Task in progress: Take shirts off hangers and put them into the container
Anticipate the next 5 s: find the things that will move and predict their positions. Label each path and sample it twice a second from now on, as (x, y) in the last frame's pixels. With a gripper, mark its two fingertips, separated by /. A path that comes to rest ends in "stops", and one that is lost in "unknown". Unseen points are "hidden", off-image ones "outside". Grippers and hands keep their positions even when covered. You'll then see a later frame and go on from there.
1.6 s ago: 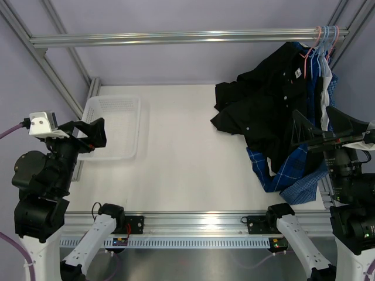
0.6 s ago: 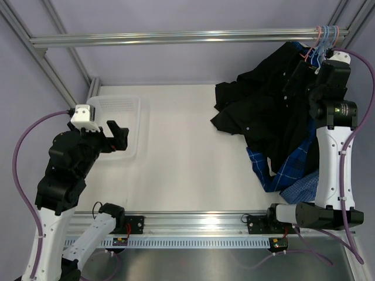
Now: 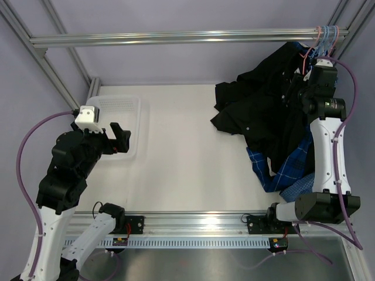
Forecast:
black button-up shirt: (267, 107) (264, 107) (256, 114) (239, 130) (229, 139) (227, 139) (221, 137) (219, 137) (217, 137) (216, 136) (212, 135)
pink wire hanger: (303, 73) (289, 71) (258, 81) (207, 110) (197, 114) (193, 111) (190, 107) (188, 106) (186, 106) stops
blue plaid shirt: (282, 122) (282, 121) (282, 119) (279, 116) (275, 116) stops
left gripper: (113, 123)/(130, 132) (113, 119)/(133, 128) (122, 110)/(146, 121) (154, 93)/(181, 108) (187, 89)/(201, 99) (187, 93)/(191, 95) (187, 93)/(191, 94) (187, 93)/(190, 94) (181, 93)/(185, 94) (180, 93)/(183, 94) (178, 93)/(181, 95)
right gripper: (286, 98)/(296, 79) (280, 100)/(286, 91) (260, 112)/(262, 110) (219, 135)/(221, 134) (208, 137)/(210, 135) (207, 131)/(210, 129) (207, 112)/(212, 110) (206, 104)/(212, 101) (209, 109)/(213, 107) (215, 113)/(218, 111) (228, 117)/(231, 116)

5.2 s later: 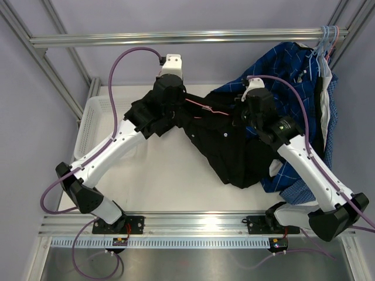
black button-up shirt: (210, 135) (209, 137) (209, 138) (211, 141) (206, 151) stops
pink wire hanger: (182, 105) (184, 107) (187, 107) (194, 104) (193, 107) (190, 112) (198, 112) (204, 110) (233, 87) (257, 71) (257, 76)
left gripper: (177, 94)/(180, 95) (173, 93)/(176, 94) (171, 91)/(174, 93) (177, 87)/(180, 89) (178, 87)/(180, 89) (179, 91)/(181, 93) (189, 90)/(192, 91) (184, 88)/(199, 92) (167, 102)/(183, 109) (158, 116)/(170, 125) (163, 125)/(176, 132)
right gripper: (233, 119)/(236, 117) (235, 122)/(238, 121) (240, 123)/(244, 119) (249, 116)/(259, 101) (241, 123)/(251, 107) (234, 119)/(250, 100) (221, 119)/(230, 110) (216, 119)/(218, 117) (239, 103)/(241, 101) (259, 91)/(262, 89) (258, 97)/(264, 90)

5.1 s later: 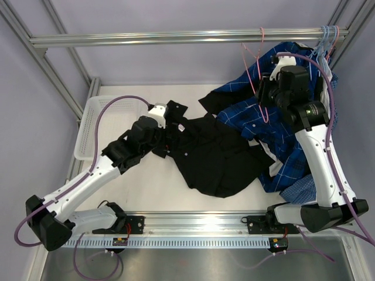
black button-up shirt: (206, 151) (206, 151) (206, 151) (194, 148) (172, 143) (154, 139) (155, 138) (164, 137) (162, 139) (157, 140) (158, 140)
left gripper: (166, 128)/(179, 134) (184, 130)/(200, 132) (193, 136)/(209, 138) (175, 138)/(178, 139) (140, 131)/(143, 133) (113, 121)/(118, 123) (129, 104)/(145, 108) (168, 129)/(182, 131) (130, 124)/(136, 125) (120, 122)/(124, 123) (154, 126)/(165, 127)
right gripper: (257, 98)/(265, 88) (260, 115)/(274, 94) (256, 126)/(268, 108) (254, 126)/(267, 108) (252, 125)/(264, 106) (250, 124)/(262, 105) (249, 124)/(262, 105) (248, 124)/(261, 106) (246, 126)/(260, 107) stops

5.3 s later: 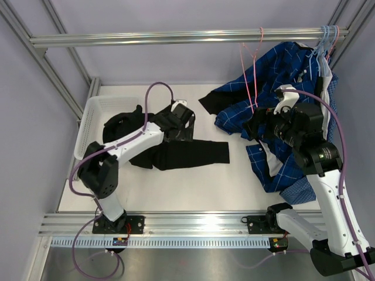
black button-up shirt: (158, 140) (158, 140) (154, 138) (139, 132) (136, 130) (135, 130) (134, 128) (130, 128) (127, 129) stops
left gripper: (177, 129)/(192, 130) (175, 144)/(190, 145) (170, 146)/(176, 147) (121, 121)/(125, 122) (106, 115)/(117, 116) (131, 124)/(146, 127) (151, 141)/(160, 143) (138, 138)/(141, 139) (116, 123)/(120, 124) (126, 115)/(136, 116) (142, 100)/(160, 102)
right gripper: (244, 128)/(258, 108) (240, 132)/(255, 113) (239, 133)/(254, 114) (240, 130)/(255, 110) (240, 128)/(254, 109) (238, 128)/(252, 108) stops

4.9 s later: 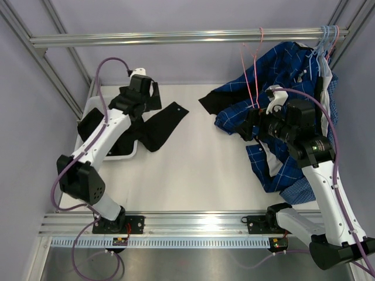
black button-up shirt: (127, 129) (126, 129) (125, 129) (124, 129) (114, 129) stops
left gripper: (141, 100)/(159, 101) (150, 107)/(163, 107) (159, 113)/(168, 114) (168, 120)/(172, 121) (112, 106)/(116, 107) (116, 121)/(121, 122) (110, 120)/(121, 120) (117, 125)/(125, 125) (124, 130)/(129, 130) (119, 124)/(131, 124) (125, 118)/(138, 128)
right gripper: (236, 129)/(251, 109) (235, 132)/(250, 111) (233, 134)/(249, 113) (232, 136)/(247, 115) (232, 131)/(247, 110) (231, 131)/(246, 110) (231, 132)/(247, 111) (231, 132)/(247, 111) (231, 132)/(247, 111) (252, 107)/(270, 88) (277, 90)/(291, 65)

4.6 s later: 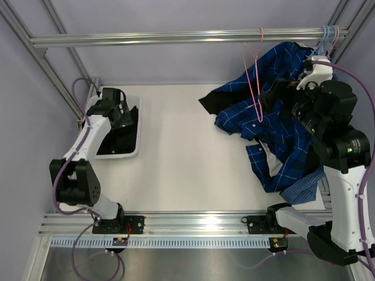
pink wire hanger: (254, 76) (252, 76) (253, 76) (254, 76) (252, 76) (253, 76) (246, 75) (234, 72) (238, 73) (237, 72) (247, 74)
blue plaid shirt: (275, 116) (275, 116) (273, 115) (270, 114) (268, 113) (268, 115) (259, 130) (242, 136) (214, 138) (195, 130) (199, 145)
light blue wire hanger: (311, 73) (311, 73) (307, 71) (302, 69) (297, 65) (298, 76) (269, 106) (232, 117) (186, 111) (173, 96) (174, 117)
left gripper: (116, 122)/(131, 122) (128, 117)/(141, 130) (130, 119)/(142, 132) (132, 121)/(144, 134) (132, 121)/(145, 135) (134, 119)/(147, 135) (138, 109)/(152, 127) (137, 98)/(156, 116) (131, 88)/(155, 104) (125, 92)/(155, 105) (155, 97)/(179, 111)
right gripper: (260, 98)/(278, 80) (283, 87)/(295, 60) (285, 88)/(293, 72) (286, 90)/(291, 84) (289, 90)/(292, 87) (289, 104)/(291, 102) (265, 133)/(268, 131) (238, 142)/(240, 141) (200, 133)/(202, 131) (190, 120)/(192, 118) (190, 137)/(192, 135)

